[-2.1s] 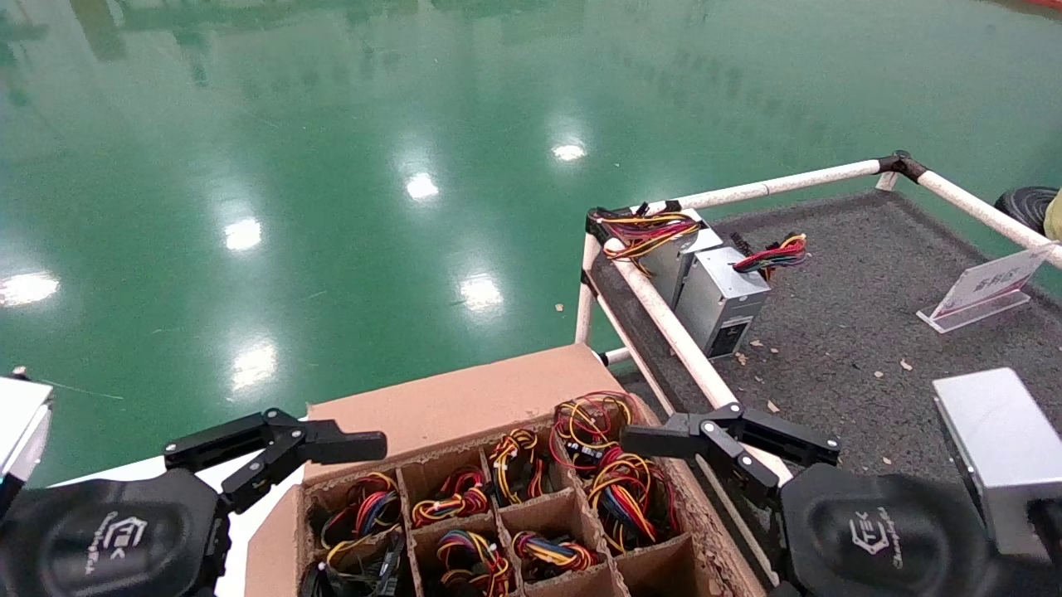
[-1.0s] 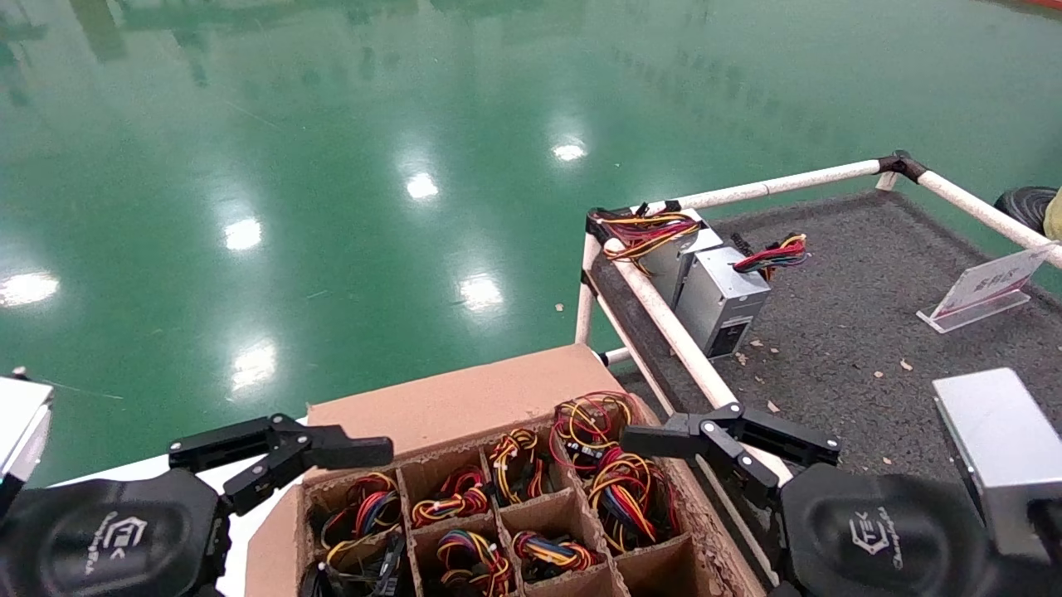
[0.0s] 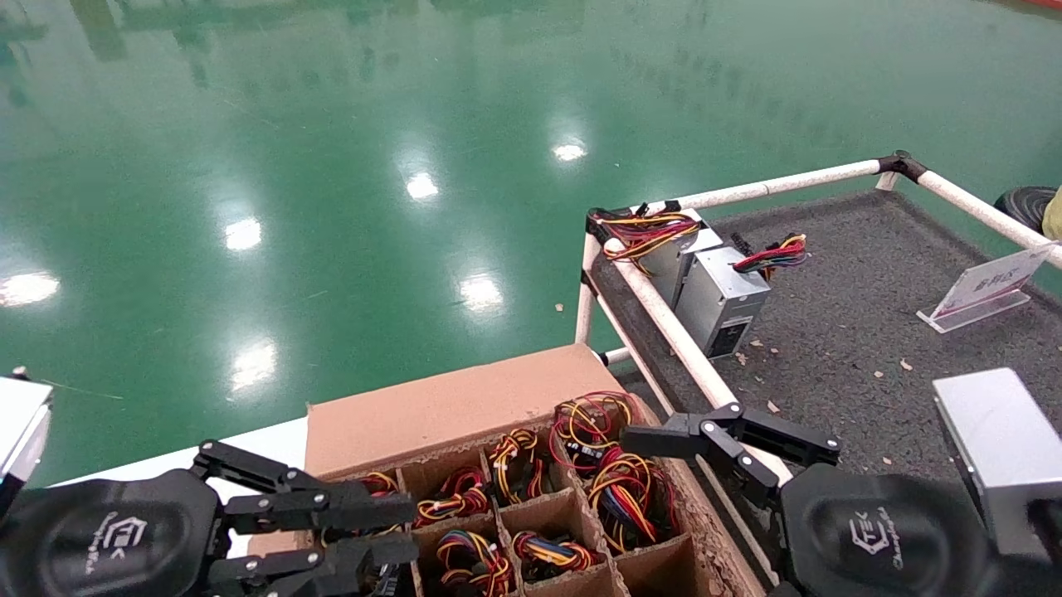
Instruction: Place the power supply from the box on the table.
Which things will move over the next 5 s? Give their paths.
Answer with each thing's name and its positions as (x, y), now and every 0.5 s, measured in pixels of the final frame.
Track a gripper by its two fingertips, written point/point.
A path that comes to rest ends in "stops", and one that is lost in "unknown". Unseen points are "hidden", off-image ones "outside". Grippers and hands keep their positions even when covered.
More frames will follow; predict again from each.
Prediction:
grey power supply with coloured cables: (626, 537) (626, 537) (626, 537) (626, 537) (626, 537) (626, 537) (626, 537) (626, 537) (627, 535) (632, 524) (655, 428)
left gripper: (413, 509)/(417, 547) (415, 521)/(417, 536) (412, 496)/(414, 566) (403, 469)/(405, 589) (389, 448)/(387, 595) stops
right gripper: (622, 438)/(617, 595) (622, 438)/(617, 595) (649, 459)/(633, 588) (664, 469)/(639, 572) (649, 463)/(621, 553) (632, 460)/(602, 546) (635, 464)/(604, 539) (633, 481)/(607, 522) (629, 485)/(620, 503) (637, 431)/(631, 446) (699, 290)/(692, 305)

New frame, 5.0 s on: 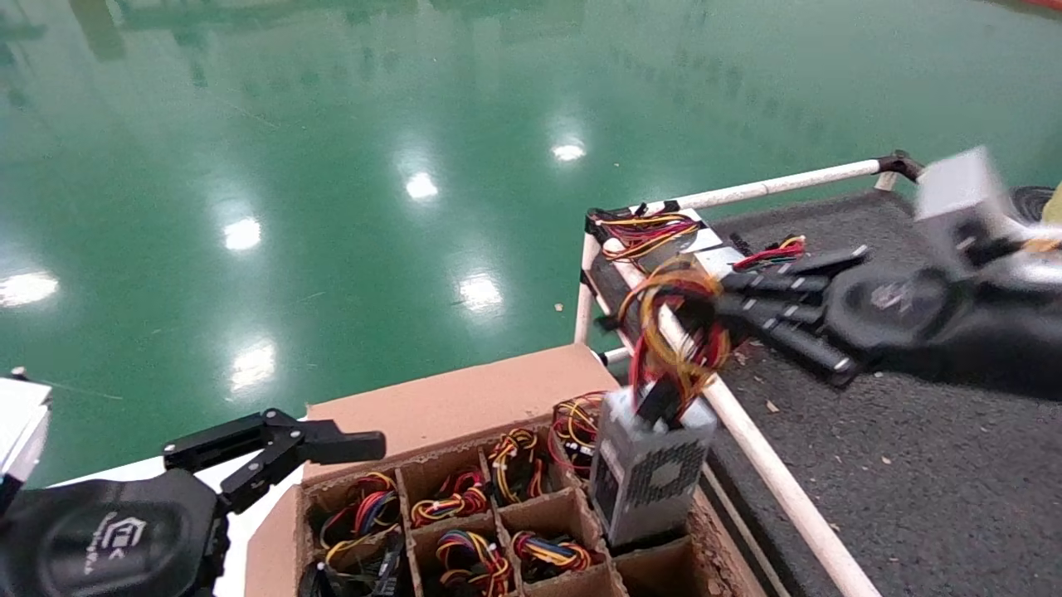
grey power supply with coloured cables: (655, 428) (768, 312) (824, 330) (845, 342) (845, 345) (836, 332) (802, 335) (773, 330) (760, 331) stops
right gripper: (699, 290)/(692, 305) (796, 153)/(788, 171) (877, 160)/(870, 176) (888, 184)/(881, 199) (883, 203)/(876, 217) (871, 212)/(865, 226) (834, 213)/(828, 227) (801, 216)/(794, 229) (789, 229)/(783, 242) (793, 240)/(780, 255) (808, 231)/(775, 264)

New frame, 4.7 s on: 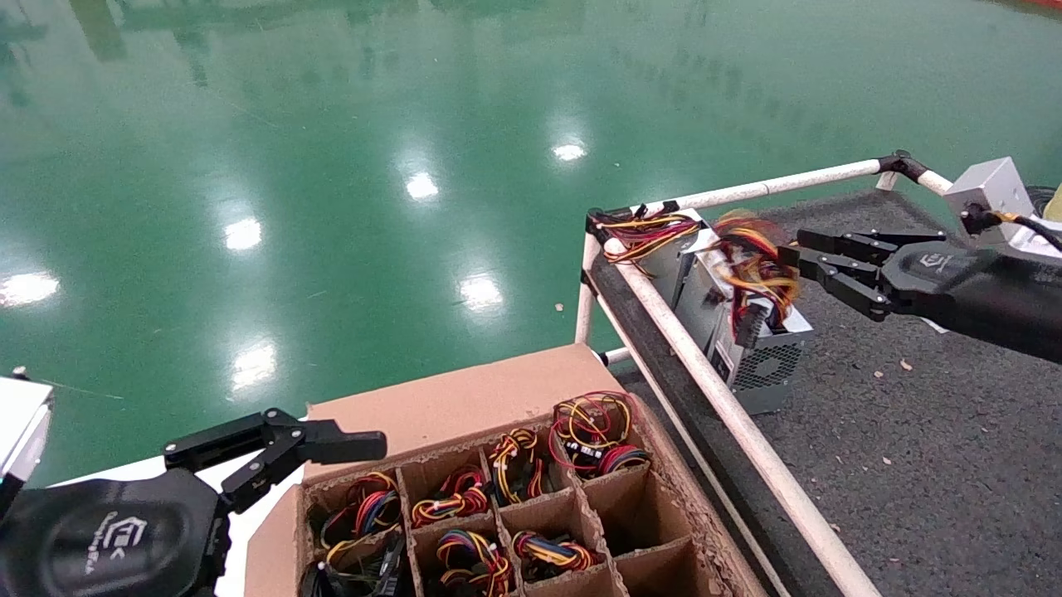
right gripper: (798, 237)/(778, 255) (815, 227)/(773, 270) (823, 224)/(772, 279) (785, 240)/(732, 305) (743, 261)/(694, 345) (673, 349)/(643, 488) (619, 448)/(611, 581) (612, 461)/(609, 595) (616, 453)/(613, 595) (620, 444)/(617, 595) (621, 443)/(617, 595)

